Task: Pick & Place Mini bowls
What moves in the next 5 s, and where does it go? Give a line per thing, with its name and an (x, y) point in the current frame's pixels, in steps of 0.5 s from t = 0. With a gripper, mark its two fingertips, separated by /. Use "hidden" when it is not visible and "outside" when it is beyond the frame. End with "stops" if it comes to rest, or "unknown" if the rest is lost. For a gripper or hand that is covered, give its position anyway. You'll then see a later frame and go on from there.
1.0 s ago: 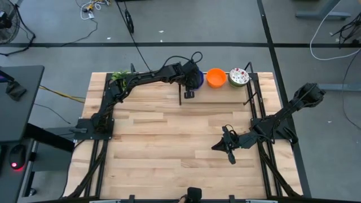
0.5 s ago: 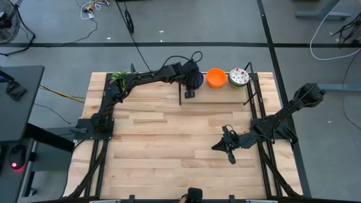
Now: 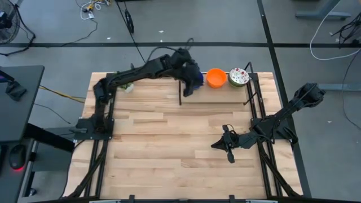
robot's left gripper: (204, 81)/(204, 84) (172, 100)/(172, 100) (143, 115)/(143, 115) (137, 117)/(137, 117) (139, 119)/(139, 119) stops
robot's right gripper: (211, 147)/(211, 147) (211, 145)/(211, 145) (208, 139)/(208, 139) (208, 138)/(208, 138) (208, 138)/(208, 138) (211, 135)/(211, 135) (225, 126)/(225, 126) (226, 119)/(226, 119) stops

